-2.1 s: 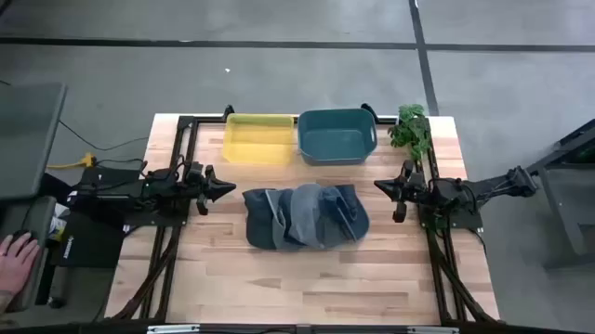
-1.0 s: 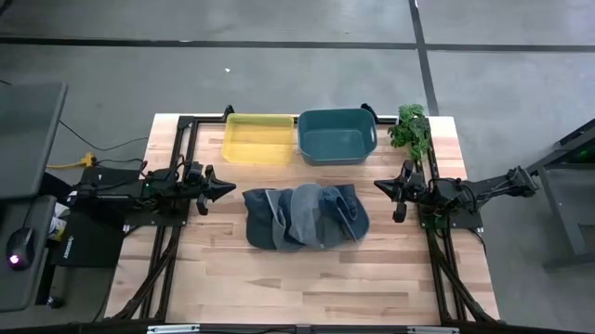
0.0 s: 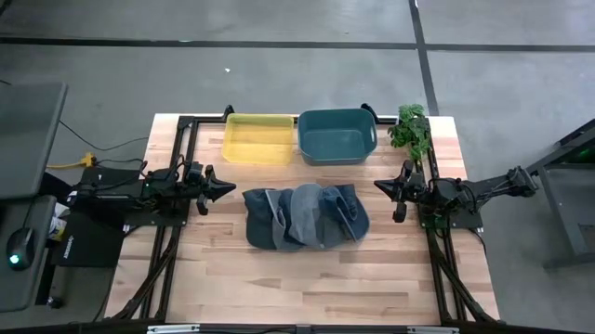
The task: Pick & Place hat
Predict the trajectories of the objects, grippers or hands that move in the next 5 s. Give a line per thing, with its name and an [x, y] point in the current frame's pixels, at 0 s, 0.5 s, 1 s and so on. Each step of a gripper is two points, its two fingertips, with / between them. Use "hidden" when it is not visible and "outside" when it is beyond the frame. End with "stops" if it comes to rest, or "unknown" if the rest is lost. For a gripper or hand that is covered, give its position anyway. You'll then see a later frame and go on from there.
robot's right gripper: [374, 183]/[374, 183] [374, 183]/[374, 183] [374, 183]/[374, 183] [374, 183]/[374, 183] [374, 183]/[374, 183] [376, 177]/[376, 177] [380, 169]/[380, 169] [383, 172]/[383, 172] [359, 205]/[363, 198] [344, 221]/[349, 209] [341, 226]/[346, 213]

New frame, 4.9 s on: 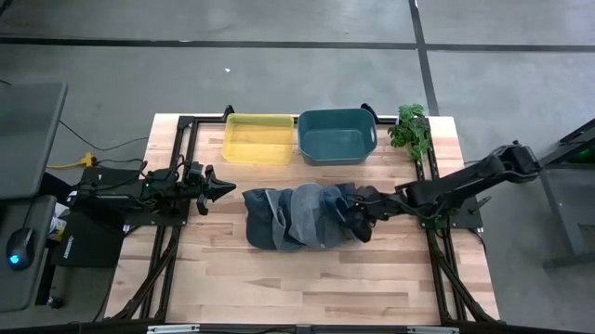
dark blue denim cap: [345, 212] [344, 207] [346, 209] [349, 212] [353, 196] [345, 148] [343, 135] [340, 123] [338, 115] [336, 123] [335, 131]
robot's right gripper: [341, 226]/[346, 212] [339, 227]/[346, 216] [345, 230]/[347, 225] [349, 231]/[349, 231] [359, 206]/[359, 205] [357, 158]/[357, 158] [352, 133]/[352, 133] [345, 134]/[345, 133] [344, 134]/[345, 134] [345, 133]/[345, 133] [338, 143]/[338, 143]

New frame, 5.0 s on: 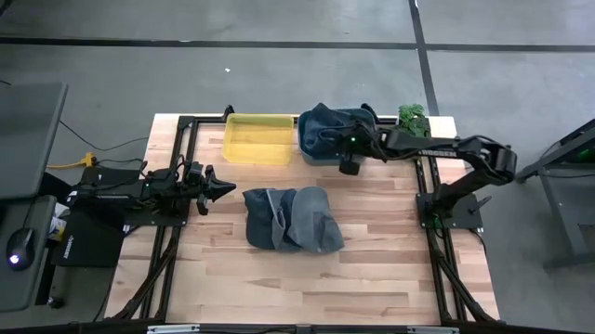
dark blue denim cap: [335, 131] [335, 141] stops
robot's right gripper: [338, 143]/[338, 143] [339, 147]/[340, 143] [347, 142]/[350, 132] [339, 160]/[342, 148] [333, 199]/[333, 188] [319, 197]/[319, 186] [318, 192]/[316, 182] [317, 194]/[314, 183] [316, 197]/[313, 187] [317, 200]/[315, 193] [318, 196]/[318, 195]

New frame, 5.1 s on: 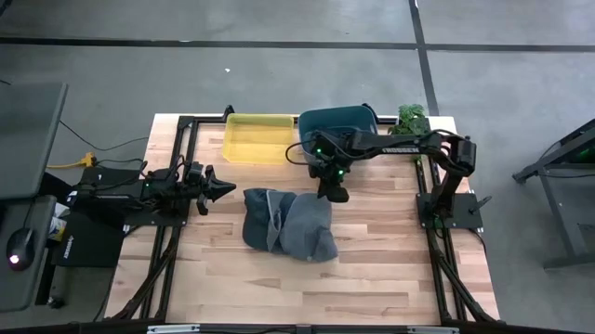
grey baseball cap: [309, 228] [309, 228] [310, 225] [308, 219] [303, 210] [290, 196] [277, 173] [275, 154] [277, 153] [279, 150] [280, 147]
robot's right gripper: [318, 196]/[318, 195] [321, 198]/[321, 198] [331, 198]/[331, 198] [333, 197]/[333, 197] [331, 189]/[331, 189] [320, 178]/[320, 178] [314, 158]/[314, 158] [314, 150]/[314, 150] [316, 148]/[316, 148] stops

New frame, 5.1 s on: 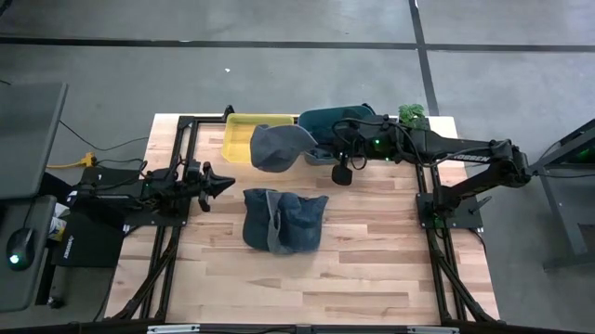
grey baseball cap: [281, 147] [278, 146] [274, 150] [274, 150] [274, 150] [273, 150] [274, 153] [273, 158] [260, 162] [261, 151] [262, 146]
robot's left gripper: [236, 181]/[236, 182] [234, 171]/[235, 180] [234, 165]/[238, 176] [240, 161]/[243, 175] [249, 159]/[253, 173] [258, 155]/[261, 170] [260, 161]/[260, 163] [260, 162]/[260, 162] [262, 155]/[262, 155] [262, 147]/[262, 147] [261, 148]/[261, 148]
robot's right gripper: [317, 145]/[317, 145] [315, 144]/[315, 144] [313, 146]/[313, 146] [313, 146]/[313, 146] [313, 146]/[313, 146] [313, 147]/[313, 147] [312, 150]/[312, 150] [314, 155]/[315, 151] [345, 138]/[347, 129] [358, 149]/[360, 140] [360, 152]/[361, 142]

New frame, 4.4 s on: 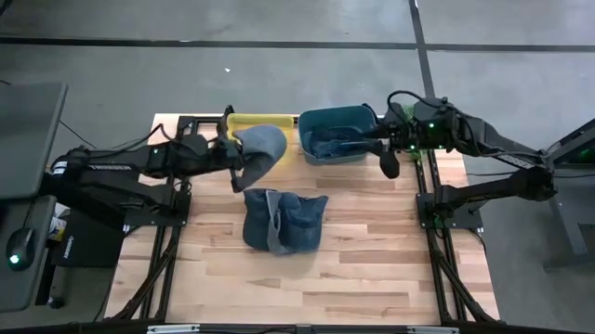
grey baseball cap: [260, 152] [262, 147] [263, 142] [264, 138] [266, 137] [267, 137] [268, 136] [263, 125] [271, 120] [278, 114] [285, 109]
robot's left gripper: [262, 149]/[262, 149] [262, 148]/[262, 148] [254, 132]/[254, 132] [255, 128]/[255, 128] [256, 127]/[256, 127] [256, 127]/[256, 127] [257, 127]/[257, 127] [257, 127]/[257, 127] [251, 120]/[255, 131] [225, 119]/[238, 129] [243, 124]/[253, 127]
robot's right gripper: [357, 147]/[359, 138] [360, 152]/[361, 142] [346, 157]/[347, 147] [308, 157]/[309, 147] [289, 149]/[293, 135] [285, 149]/[287, 135] [284, 147]/[285, 140] [284, 143]/[284, 143] [286, 141]/[287, 140] [296, 132]/[296, 132] [310, 130]/[310, 130]

